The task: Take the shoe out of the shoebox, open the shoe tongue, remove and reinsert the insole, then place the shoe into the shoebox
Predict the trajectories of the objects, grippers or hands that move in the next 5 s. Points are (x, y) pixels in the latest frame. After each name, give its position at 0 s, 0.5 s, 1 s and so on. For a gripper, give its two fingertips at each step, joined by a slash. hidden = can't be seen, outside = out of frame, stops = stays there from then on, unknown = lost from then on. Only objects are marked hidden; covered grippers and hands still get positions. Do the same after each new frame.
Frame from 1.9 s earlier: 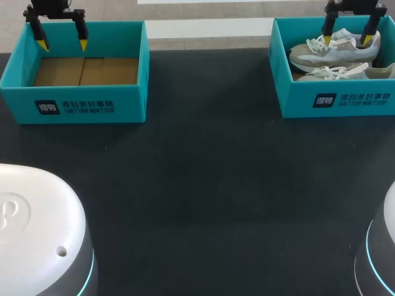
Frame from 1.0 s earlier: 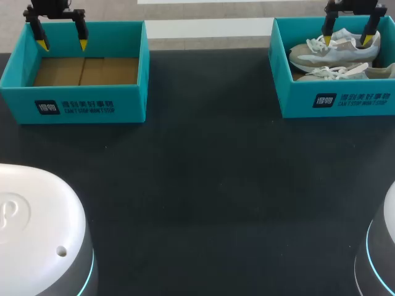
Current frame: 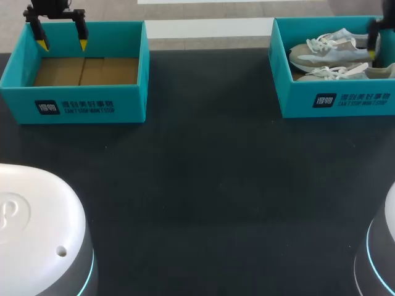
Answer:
white and beige sneaker: (346, 82) (346, 82) (346, 82) (346, 82) (346, 79) (349, 70) (353, 57) (352, 37) (334, 33) (315, 49) (289, 71)
robot's right gripper: (373, 61)/outside (387, 66)/outside (385, 73)/outside (383, 80)/outside (385, 86)/outside (394, 82)/outside outside outside (389, 39)/(393, 38) (367, 59)/(372, 58) (365, 65)/(369, 64)

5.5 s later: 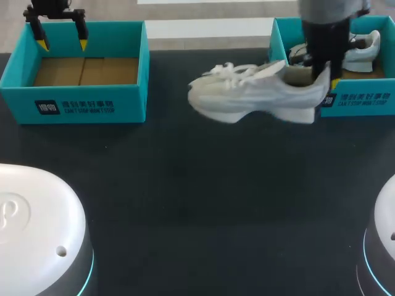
white and beige sneaker: (260, 94) (244, 107) (230, 123) (202, 160) (192, 188) (190, 198) (190, 202) stops
robot's right gripper: (322, 93)/(327, 92) (303, 115)/(308, 115) (297, 120)/(302, 120) (266, 163)/(271, 163) (252, 187)/(256, 186) (250, 197)/(254, 196) (234, 193)/(257, 187) (230, 173)/(263, 155) (235, 166)/(267, 148) (242, 166)/(262, 136) (255, 172)/(257, 136)

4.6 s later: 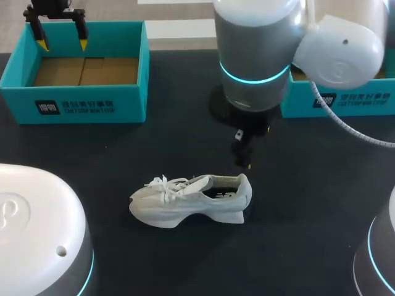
robot's right gripper: (246, 167)/(262, 136) (257, 172)/(254, 137) (262, 181)/(254, 147) (286, 191)/(279, 158) (281, 198)/(272, 168) (275, 201)/(266, 171) (276, 202)/(268, 172) (282, 215)/(277, 185) (280, 217)/(277, 187) (265, 214)/(263, 185) (248, 215)/(245, 187)

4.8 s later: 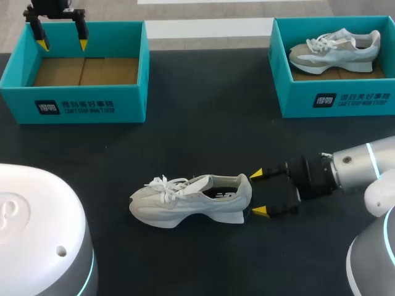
white and beige sneaker: (190, 202) (190, 202) (190, 202) (192, 201) (197, 200) (205, 200) (211, 201) stops
robot's left gripper: (51, 51)/(83, 50) (51, 51)/(83, 50) (51, 51)/(83, 50) (51, 51)/(83, 50) (51, 51)/(83, 50) (51, 51)/(83, 50) (51, 51)/(83, 50) (51, 51)/(83, 50) (51, 51)/(83, 51) (67, 71)/(101, 66) (89, 98)/(124, 92)
robot's right gripper: (254, 213)/(252, 184) (242, 215)/(239, 186) (229, 216)/(227, 188) (223, 218)/(222, 192) (231, 217)/(228, 191) (238, 216)/(236, 191) (245, 219)/(242, 194) stops

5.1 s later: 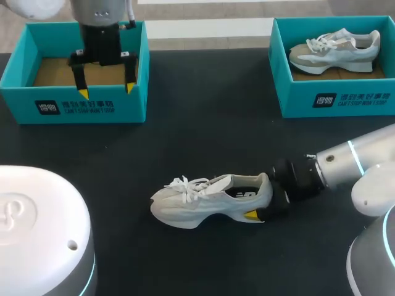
robot's left gripper: (90, 98)/(125, 93) (107, 116)/(144, 110) (144, 134)/(181, 130) (172, 149)/(208, 148) (177, 150)/(213, 152) (201, 171)/(236, 175) (206, 179)/(239, 186) (210, 183)/(233, 189) (222, 187)/(223, 188) (219, 189)/(221, 189) (216, 191)/(217, 192)

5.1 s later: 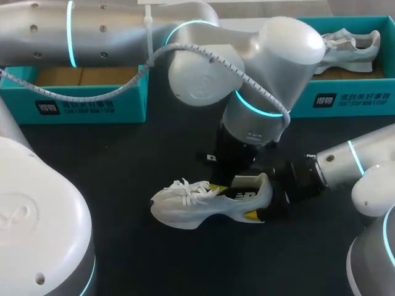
robot's left gripper: (214, 191)/(216, 191) (198, 187)/(215, 188) (205, 169)/(236, 185) (205, 175)/(229, 187) (209, 182)/(219, 187) (199, 186)/(200, 186) (177, 186)/(179, 186) (160, 196)/(162, 196) (143, 206)/(168, 206) (133, 204)/(169, 201) (143, 184)/(180, 183)

